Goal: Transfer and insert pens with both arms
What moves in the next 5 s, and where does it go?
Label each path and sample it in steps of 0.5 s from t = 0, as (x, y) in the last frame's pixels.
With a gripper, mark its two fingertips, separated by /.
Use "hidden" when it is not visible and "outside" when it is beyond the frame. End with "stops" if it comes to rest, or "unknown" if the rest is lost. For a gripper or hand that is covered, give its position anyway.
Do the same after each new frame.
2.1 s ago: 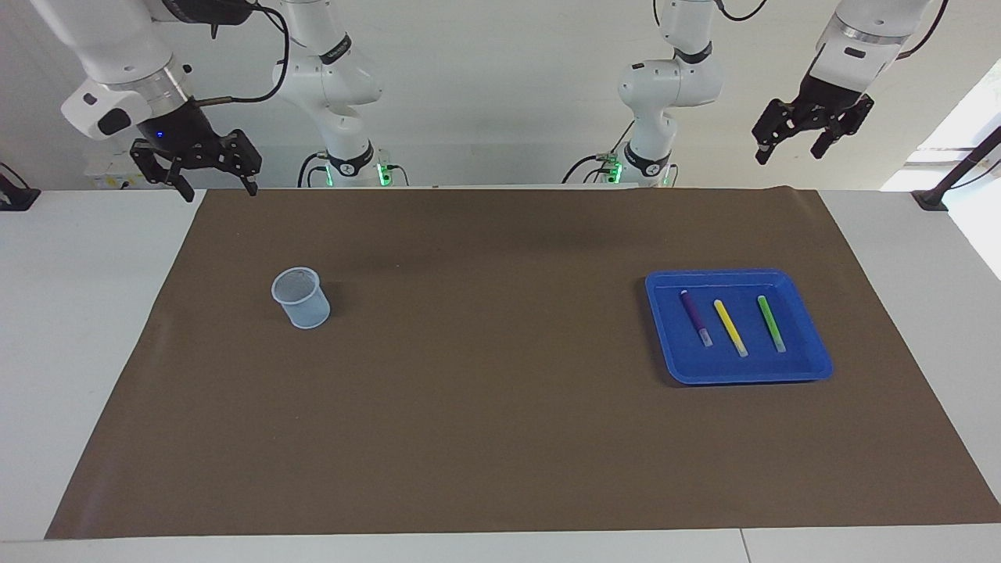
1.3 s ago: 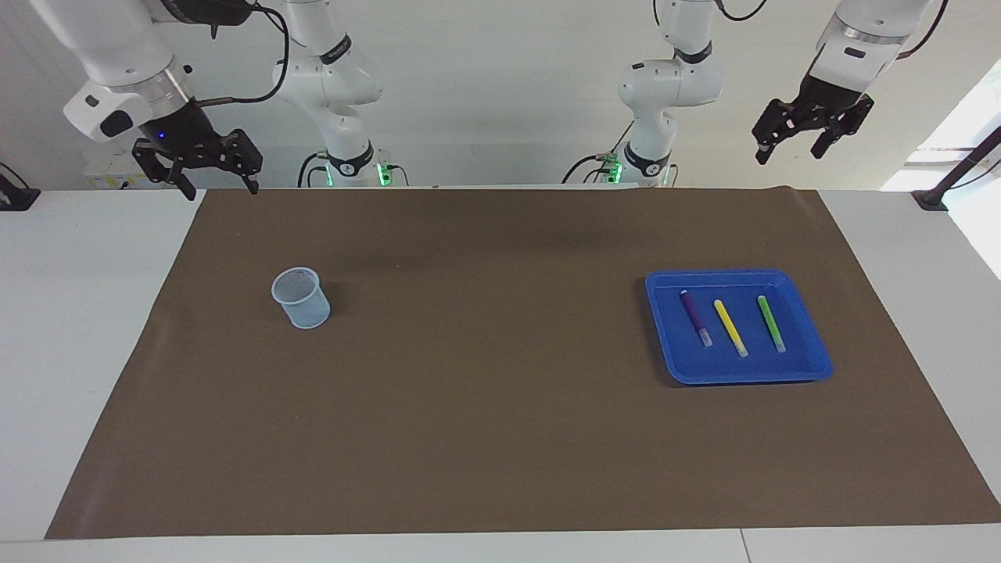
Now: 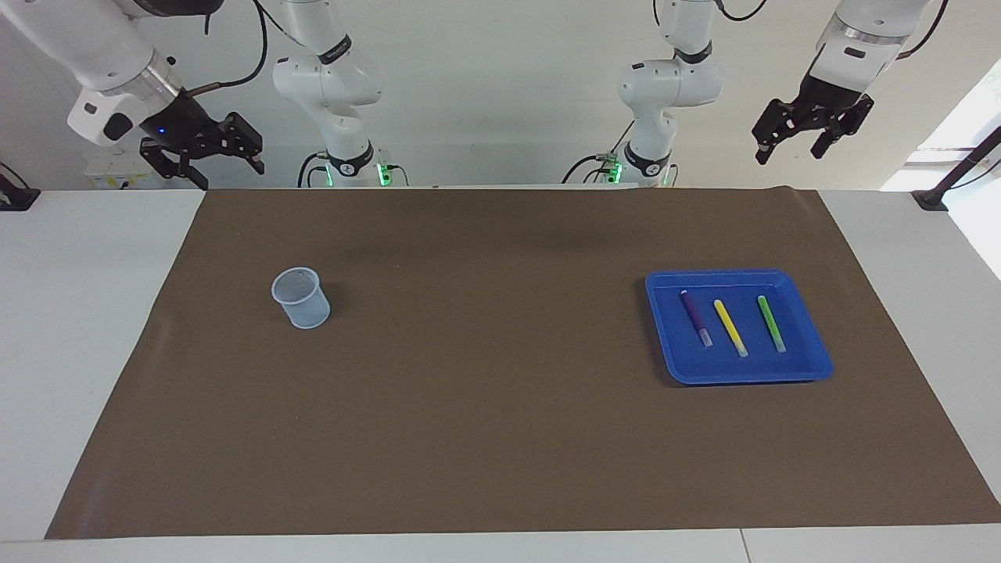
robot's left gripper: (765, 159)/(816, 153) (765, 159)/(816, 153) (765, 159)/(816, 153) (765, 159)/(816, 153) (765, 157)/(816, 151) (765, 147)/(817, 141) (765, 147)/(816, 141) (758, 140)/(810, 134) (762, 204)/(809, 198) (765, 268)/(809, 266) (757, 308)/(799, 311)
robot's right gripper: (207, 185)/(259, 170) (222, 184)/(273, 168) (281, 189)/(326, 170) (323, 187)/(361, 171) (344, 184)/(381, 171) (350, 185)/(387, 171) (360, 186)/(396, 171) (370, 188)/(406, 172) (381, 194)/(416, 178) (413, 209)/(446, 193) (418, 209)/(451, 195)

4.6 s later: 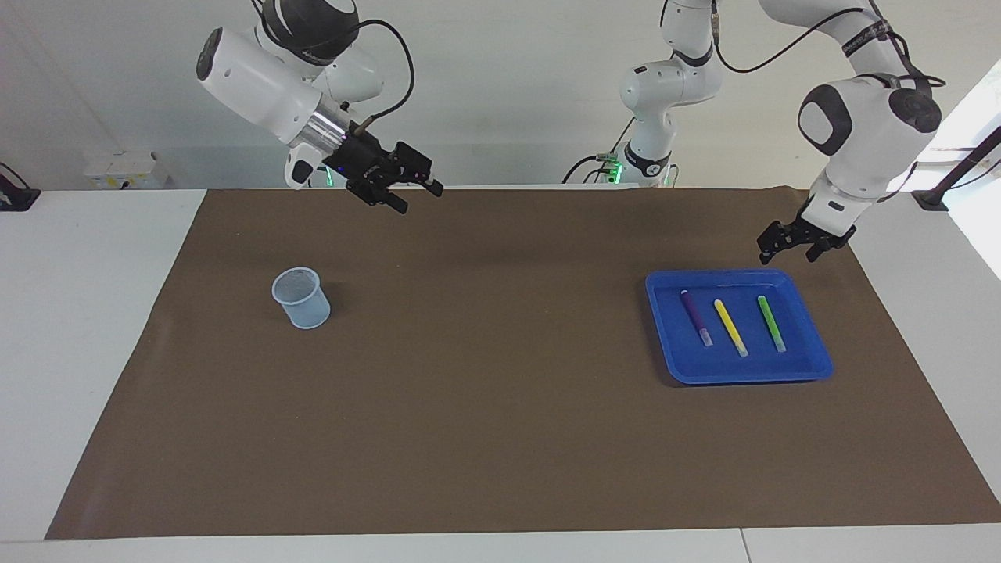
green pen: (771, 322) (771, 322) (771, 322) (769, 322) (767, 320) (770, 304) (726, 267) (651, 238) (578, 221) (552, 216) (547, 213)
robot's left gripper: (764, 276)/(808, 276) (753, 315)/(795, 319) (750, 324)/(785, 328) (759, 327)/(776, 329) (764, 328)/(772, 329) (777, 310)/(784, 310) (729, 274)/(735, 271) (639, 243)/(643, 237) (576, 229)/(578, 222) (551, 224)/(552, 217) (549, 221)/(549, 214)
robot's right gripper: (417, 209)/(450, 194) (421, 208)/(454, 194) (424, 208)/(457, 193) (424, 208)/(457, 193) (424, 208)/(457, 193) (431, 204)/(462, 189) (451, 197)/(480, 184) (466, 195)/(496, 183) (499, 189)/(530, 178) (511, 186)/(541, 175) (516, 192)/(537, 184)

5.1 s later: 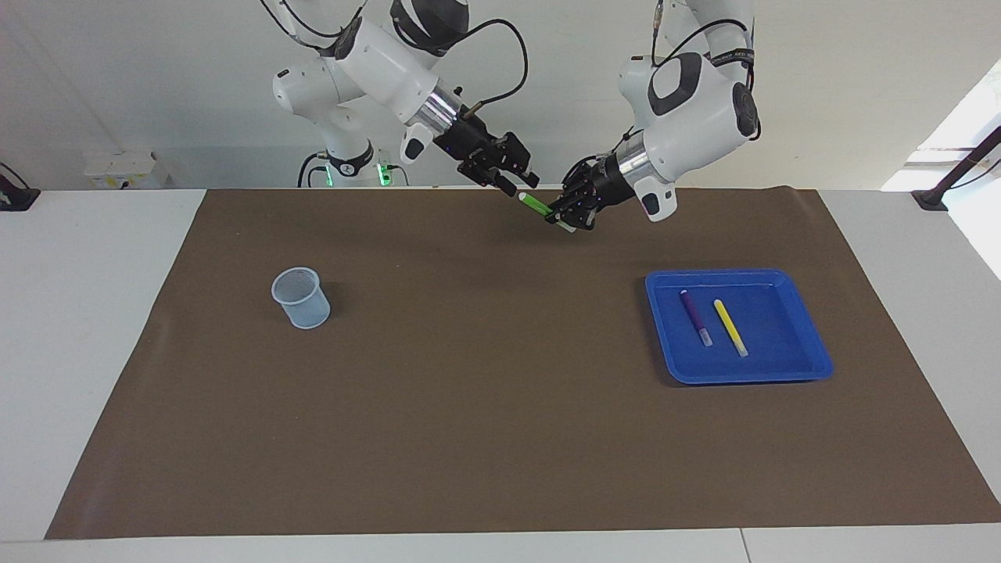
green pen: (546, 213) (546, 213) (546, 213) (546, 213) (546, 213) (530, 214) (475, 219) (395, 228) (320, 250) (290, 286) (290, 288)
robot's left gripper: (549, 221)/(549, 214) (548, 220)/(548, 213) (548, 219)/(548, 212) (547, 219)/(548, 212) (548, 219)/(548, 212) (550, 223)/(551, 198) (574, 238)/(580, 204) (659, 262)/(677, 241) (713, 273)/(748, 266) (717, 287)/(758, 286) (731, 304)/(771, 301)
robot's right gripper: (516, 192)/(537, 184) (518, 193)/(535, 186) (518, 202)/(533, 196) (520, 201)/(534, 195) (527, 199)/(532, 196) (525, 199)/(531, 197) (450, 208)/(457, 205) (374, 217)/(382, 212) (295, 233)/(304, 229) (277, 268)/(286, 264) (275, 270)/(284, 266)

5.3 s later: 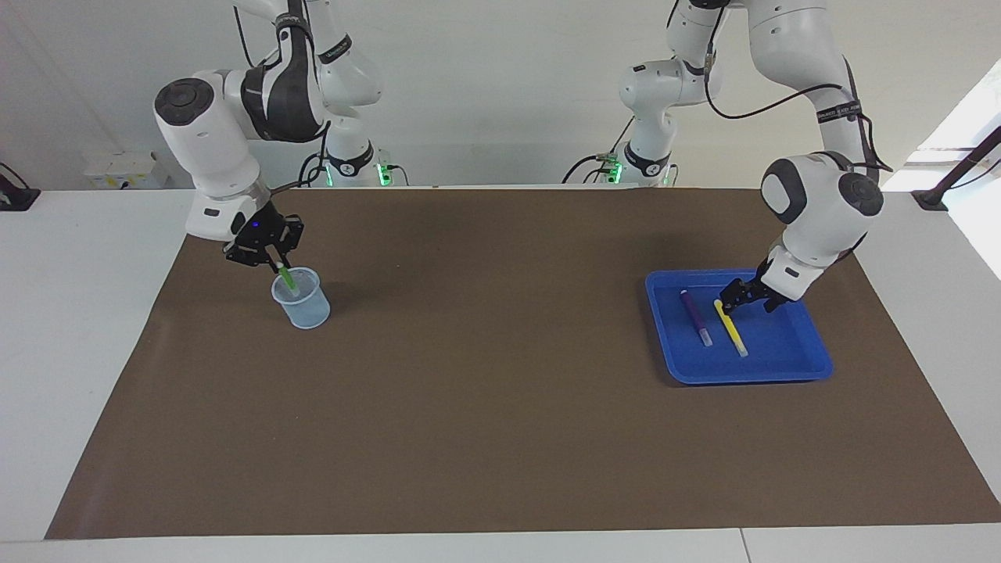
green pen: (291, 288) (307, 298) (305, 298) (303, 308) stops
yellow pen: (730, 327) (730, 327) (731, 327) (732, 328) (736, 315) (715, 284) (662, 250) (607, 228) (556, 212) (536, 206) (535, 206)
robot's left gripper: (725, 320)/(763, 317) (719, 326)/(752, 324) (723, 327)/(742, 326) (728, 327)/(735, 327) (735, 319)/(742, 318) (720, 287)/(725, 284) (662, 254)/(664, 248) (593, 229)/(595, 222) (546, 215)/(547, 208) (532, 211)/(533, 203) (531, 210)/(532, 203)
robot's right gripper: (276, 270)/(288, 265) (254, 261)/(301, 239) (318, 243)/(360, 218) (391, 219)/(428, 203) (408, 214)/(438, 201) (442, 212)/(470, 202) (457, 212)/(484, 202) (472, 209)/(497, 201) (493, 208)/(520, 197) (501, 200)/(534, 186) (507, 200)/(530, 190)

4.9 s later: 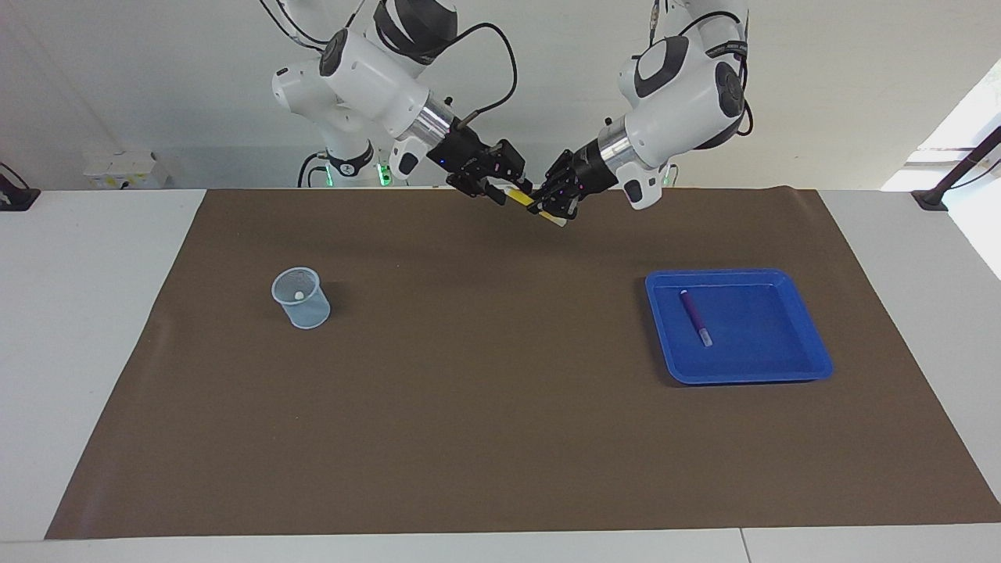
yellow pen: (535, 206) (533, 206) (532, 206) (413, 226) (307, 248) (283, 264) (293, 279) (303, 294) stops
robot's left gripper: (531, 210)/(532, 203) (529, 210)/(530, 203) (532, 217)/(533, 191) (553, 230)/(557, 193) (625, 260)/(634, 229) (678, 273)/(703, 253) (685, 296)/(722, 289) (683, 318)/(721, 313) (679, 326)/(712, 322) (687, 328)/(704, 326) (693, 328)/(699, 327)
robot's right gripper: (505, 200)/(531, 189) (516, 197)/(523, 194) (506, 200)/(513, 197) (369, 219)/(378, 215) (292, 240)/(302, 236) (273, 255)/(283, 251) (280, 268)/(289, 264) (267, 272)/(299, 256) (238, 255)/(288, 234) (282, 227)/(327, 204) (348, 204)/(385, 184)

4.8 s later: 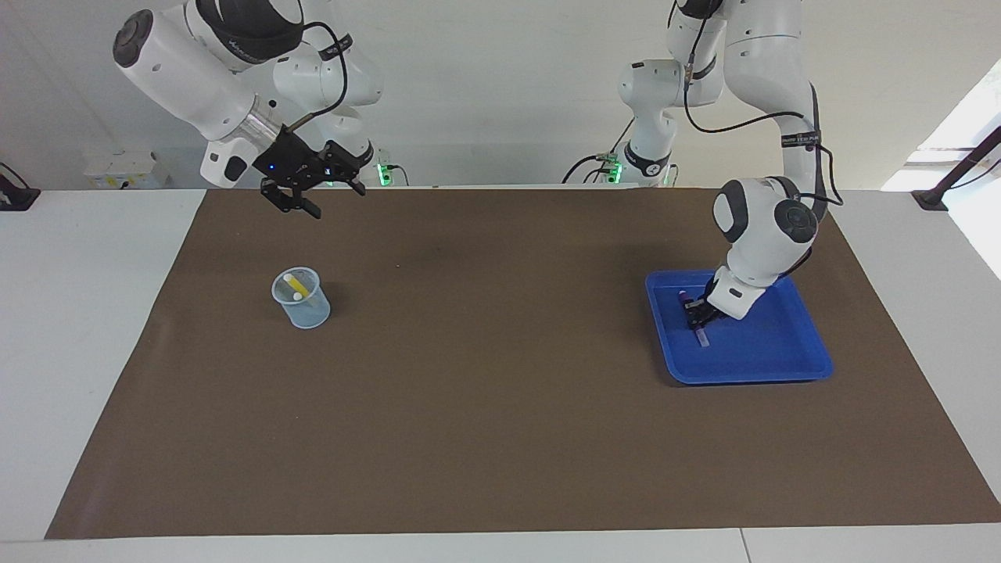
purple pen: (693, 317) (689, 305) (656, 258) (616, 215) (558, 202) (545, 199) (541, 199) (532, 199) (461, 206) (359, 227) (302, 262)
robot's left gripper: (693, 328)/(700, 327) (696, 318)/(703, 317) (683, 273)/(688, 270) (626, 228)/(628, 223) (562, 212)/(562, 205) (547, 208)/(548, 201) (546, 208)/(546, 202) (544, 207)/(544, 201) (550, 220)/(551, 190) (566, 229)/(574, 199) (596, 238)/(610, 211)
robot's right gripper: (326, 213)/(366, 192) (386, 195)/(421, 177) (418, 191)/(451, 174) (461, 196)/(490, 181) (503, 188)/(530, 175) (515, 186)/(538, 175) (522, 186)/(536, 180) (522, 185)/(528, 182) (456, 192)/(464, 189) (308, 224)/(317, 221) (288, 248)/(297, 245)

